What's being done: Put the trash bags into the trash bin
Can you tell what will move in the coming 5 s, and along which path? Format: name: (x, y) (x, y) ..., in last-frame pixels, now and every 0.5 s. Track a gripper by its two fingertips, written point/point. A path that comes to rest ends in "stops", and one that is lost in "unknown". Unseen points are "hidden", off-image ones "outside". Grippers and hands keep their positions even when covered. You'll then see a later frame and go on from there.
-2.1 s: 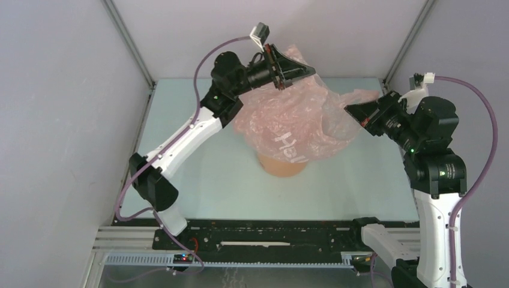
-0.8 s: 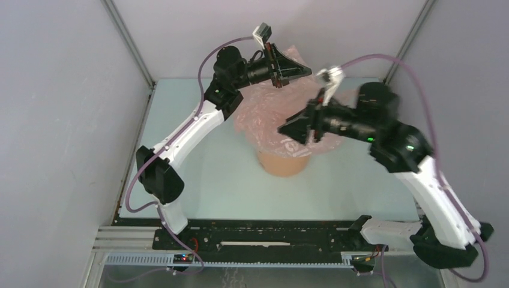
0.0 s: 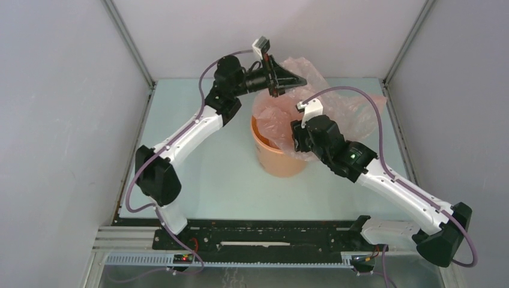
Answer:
pink plastic trash bag: (310, 112) (303, 114) (296, 114) (286, 118) (275, 119) (279, 119) (281, 122) (281, 130) stops
robot's left gripper: (306, 80)/(306, 80) (270, 97)/(270, 97) (258, 107)/(258, 107) (252, 115)/(252, 115) (244, 126)/(244, 126) (244, 128)/(244, 128) (250, 128)/(250, 128) (253, 125)/(253, 125) stops
robot's right gripper: (293, 136)/(304, 131) (277, 138)/(290, 133) (280, 122)/(301, 114) (313, 125)/(332, 122) (275, 120)/(292, 117) (272, 135)/(287, 132) (275, 116)/(293, 113) (269, 122)/(279, 121) (273, 108)/(293, 105) (278, 108)/(301, 107) (279, 100)/(298, 95)

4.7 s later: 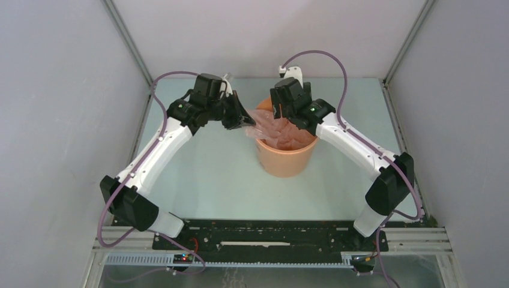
robot's left gripper: (255, 123)/(255, 123) (253, 123)/(253, 123) (242, 128)/(251, 123) (244, 131)/(244, 131) (232, 122)/(232, 122) (234, 139)/(234, 139) (231, 137)/(231, 137) (232, 141)/(239, 136) (242, 147)/(248, 144) (234, 152)/(234, 152) (236, 143)/(236, 143)
robot's right gripper: (280, 108)/(301, 104) (287, 96)/(288, 96) (312, 72)/(312, 72) (325, 89)/(325, 89) (349, 110)/(349, 110) (348, 148)/(348, 148) (350, 148)/(350, 148) (340, 148)/(353, 156) (333, 151)/(334, 153) (342, 161)/(342, 161) (340, 152)/(340, 152)

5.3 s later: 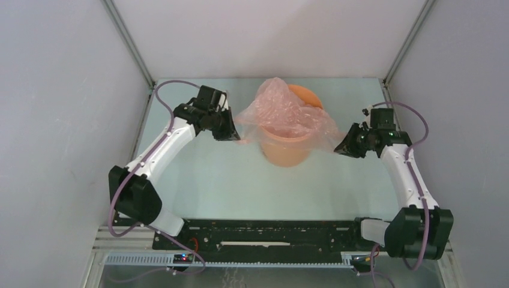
robot's left gripper: (239, 139)/(239, 139) (234, 138)/(244, 136) (236, 136)/(244, 133) (238, 135)/(242, 134) (239, 127)/(244, 126) (222, 124)/(241, 122) (218, 101)/(238, 108) (241, 101)/(257, 113) (245, 108)/(257, 117) (249, 104)/(249, 104) (254, 86)/(254, 86)
robot's right gripper: (336, 150)/(339, 151) (345, 127)/(364, 132) (282, 73)/(296, 74) (279, 106)/(283, 106) (273, 110)/(280, 110) (284, 86)/(303, 87) (307, 128)/(326, 119) (304, 120)/(317, 112) (310, 114)/(315, 111) (318, 104)/(318, 104) (318, 89)/(318, 89)

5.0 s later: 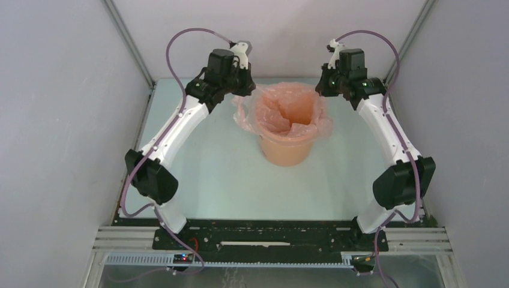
robot's left gripper: (254, 86)/(254, 86) (257, 89)/(257, 89) (258, 99)/(260, 99) (229, 93)/(245, 87) (238, 125)/(250, 115) (248, 129)/(249, 128) (254, 138)/(255, 137) stops
robot's right gripper: (318, 89)/(318, 89) (317, 90)/(317, 90) (316, 94)/(325, 98) (340, 86)/(357, 95) (334, 115)/(343, 121) (331, 127)/(331, 127) (320, 133)/(322, 134) (341, 112)/(358, 121) (285, 97)/(287, 97) (276, 125)/(277, 125) (272, 126)/(280, 126)

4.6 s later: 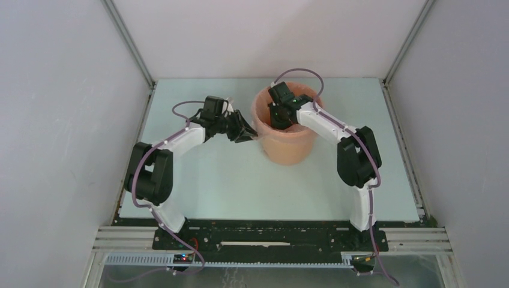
orange trash bin: (287, 123) (289, 122) (290, 121) (291, 119) (291, 119) (293, 119) (293, 119) (293, 119) (293, 119) (293, 119) (292, 113)
robot's left gripper: (255, 138)/(258, 135) (255, 138)/(259, 135) (256, 140)/(259, 137) (257, 140)/(260, 137) (257, 139)/(261, 136) (257, 140)/(261, 136) (257, 141)/(263, 136) (244, 135)/(256, 125) (237, 138)/(250, 127) (221, 122)/(234, 114) (207, 122)/(222, 115)
robot's right gripper: (273, 129)/(275, 129) (273, 115)/(284, 115) (290, 122)/(295, 122) (284, 133)/(290, 132) (280, 106)/(297, 106) (295, 96)/(302, 96) (307, 121)/(312, 121) (300, 94)/(319, 94) (304, 131)/(324, 131) (311, 153)/(332, 149) (279, 169)/(300, 165)

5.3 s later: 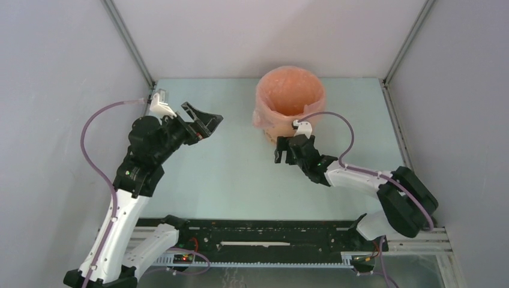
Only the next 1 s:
pink plastic trash bag: (289, 101) (286, 86) (286, 86)
orange trash bin: (290, 107) (287, 91) (287, 91)
robot's left gripper: (205, 123)/(221, 116) (204, 120)/(220, 113) (185, 95)/(205, 89)
robot's right gripper: (277, 151)/(297, 150) (280, 128)/(299, 129) (310, 138)/(333, 137)

